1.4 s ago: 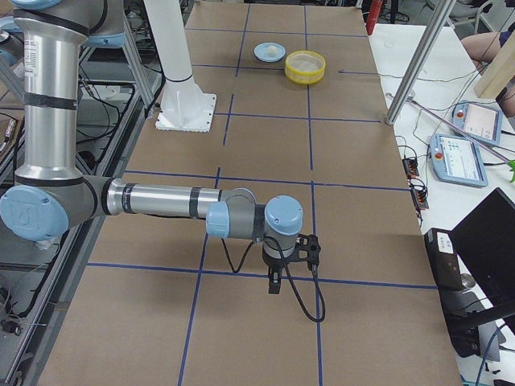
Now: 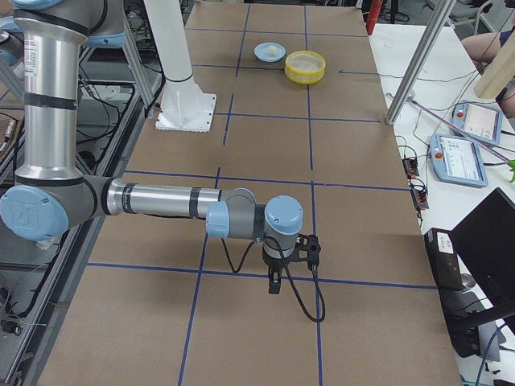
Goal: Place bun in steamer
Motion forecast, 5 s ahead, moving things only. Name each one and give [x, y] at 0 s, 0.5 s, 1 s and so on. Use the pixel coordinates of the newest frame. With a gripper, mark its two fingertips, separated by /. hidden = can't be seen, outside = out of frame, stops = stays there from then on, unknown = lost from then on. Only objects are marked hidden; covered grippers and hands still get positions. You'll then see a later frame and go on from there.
white bun: [272, 51] [272, 51] [272, 51] [272, 51] [272, 51] [272, 51] [272, 51] [276, 48] [282, 47] [292, 53] [303, 59]
robot's left gripper: outside [291, 3]/[289, 8] [286, 29]/[285, 34] [276, 43]/[276, 49] [273, 49]/[273, 56] [271, 51]/[270, 59] [270, 55]/[270, 59] [271, 54]/[271, 57] [283, 49]/[283, 51] [300, 56]/[300, 59] [301, 62]/[302, 65]

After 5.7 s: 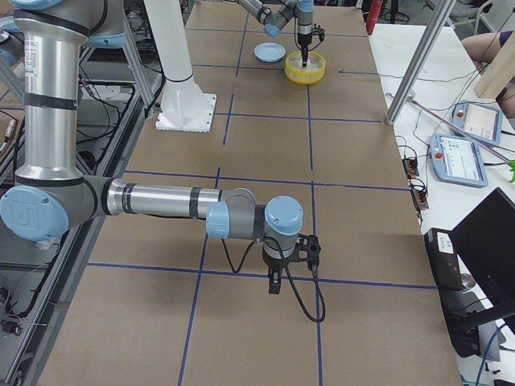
robot's left gripper: [302, 67]/[303, 70] [300, 69]/[301, 72] [300, 68]/[300, 72] [303, 61]/[304, 68] [310, 25]/[310, 32] outside outside stops

